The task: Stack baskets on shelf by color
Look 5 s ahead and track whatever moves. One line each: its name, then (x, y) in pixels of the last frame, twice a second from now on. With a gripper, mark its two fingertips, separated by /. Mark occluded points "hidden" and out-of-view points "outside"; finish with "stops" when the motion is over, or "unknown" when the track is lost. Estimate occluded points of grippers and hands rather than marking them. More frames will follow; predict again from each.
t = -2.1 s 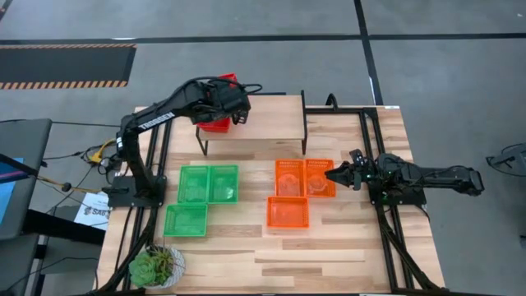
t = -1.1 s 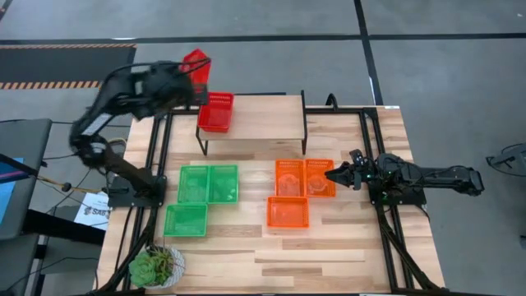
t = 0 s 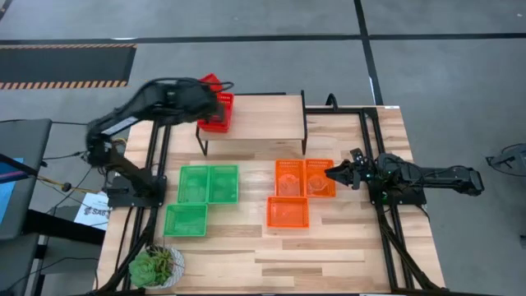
red plastic basket: (209, 94) (216, 97) (215, 105) (215, 108) stops
robot's left gripper: (204, 106)/(204, 106) (217, 106)/(217, 106) (216, 113)/(216, 113) (217, 115)/(218, 115) (216, 115)/(224, 118) (236, 110)/(242, 113) (238, 108)/(238, 108) (237, 105)/(237, 105) (239, 108)/(239, 108) (234, 102)/(234, 102) (237, 101)/(237, 101)

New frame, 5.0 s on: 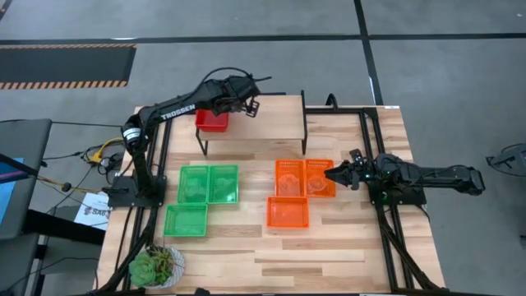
green plastic basket: (224, 183) (224, 183) (224, 183) (224, 183) (224, 183) (223, 183) (227, 185) (250, 187) (276, 154) (272, 102) (259, 99)
robot's left gripper: (237, 101)/(237, 101) (268, 114)/(273, 118) (272, 162)/(282, 166) (264, 178)/(274, 181) (237, 184)/(249, 187) (230, 186)/(241, 189) (238, 190)/(239, 191) (262, 204)/(262, 204) (289, 162)/(289, 162) (278, 107)/(278, 107) (265, 112)/(265, 112)

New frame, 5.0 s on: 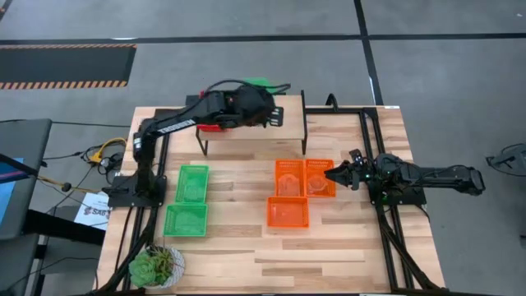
green plastic basket: (259, 99) (254, 116) (251, 115) stops
robot's left gripper: (265, 112)/(265, 112) (261, 130)/(261, 130) (265, 122)/(267, 123) (267, 114)/(276, 114) (290, 112)/(291, 112) (278, 104)/(278, 104) (271, 94)/(271, 94) (270, 91)/(270, 91) (252, 131)/(254, 132) (244, 170)/(255, 175) (207, 174)/(217, 177)

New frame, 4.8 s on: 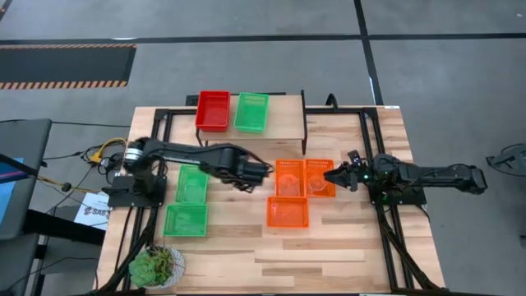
green plastic basket: (192, 184) (192, 184) (192, 184) (205, 183) (217, 183) (226, 156) (233, 124) (241, 91) (246, 98) (248, 108) (248, 111)
robot's left gripper: (226, 173)/(236, 178) (203, 183)/(213, 185) (202, 187)/(211, 188) (207, 186)/(207, 186) (225, 184)/(225, 184) (255, 175)/(255, 175) (258, 114)/(258, 114) (251, 86)/(251, 86) (250, 96)/(250, 96) (256, 103)/(256, 103) (253, 103)/(259, 104)

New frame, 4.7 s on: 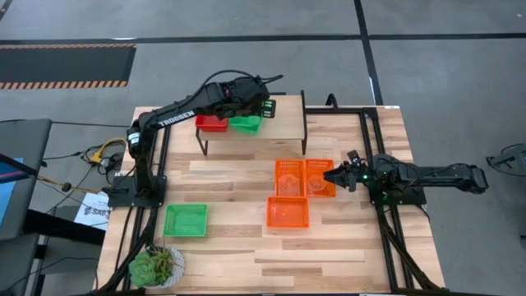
green plastic basket: (186, 220) (186, 220) (186, 220) (186, 220) (186, 220) (186, 220) (186, 220) (186, 220) (186, 221) (191, 231) (221, 193)
robot's left gripper: (256, 104)/(257, 104) (259, 101)/(267, 102) (263, 105)/(263, 105) (266, 111)/(266, 111) (264, 134)/(264, 134) (235, 201)/(242, 210) (210, 230)/(214, 242) (197, 233)/(199, 245) (197, 233)/(198, 244) (203, 238)/(203, 238) (253, 213)/(253, 213)

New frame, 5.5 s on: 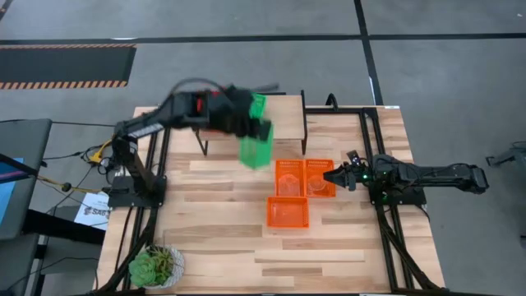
green plastic basket: (247, 112) (247, 112) (247, 114) (245, 118) (245, 118) (245, 118) (245, 118) (245, 118) (247, 118) (251, 119) (255, 120)
green plastic basket: (256, 142) (241, 101) (238, 106) (241, 110) (243, 113) (245, 116) (245, 117) (245, 117) (247, 117) (251, 118) (255, 119)
robot's left gripper: (267, 131)/(267, 131) (248, 82)/(248, 82) (250, 94)/(250, 94) (247, 93)/(251, 94) (248, 100)/(254, 102) (227, 96)/(227, 96) (217, 104)/(217, 104) (218, 116)/(218, 116) (224, 125)/(224, 125) (234, 124)/(234, 124) (240, 116)/(240, 116)

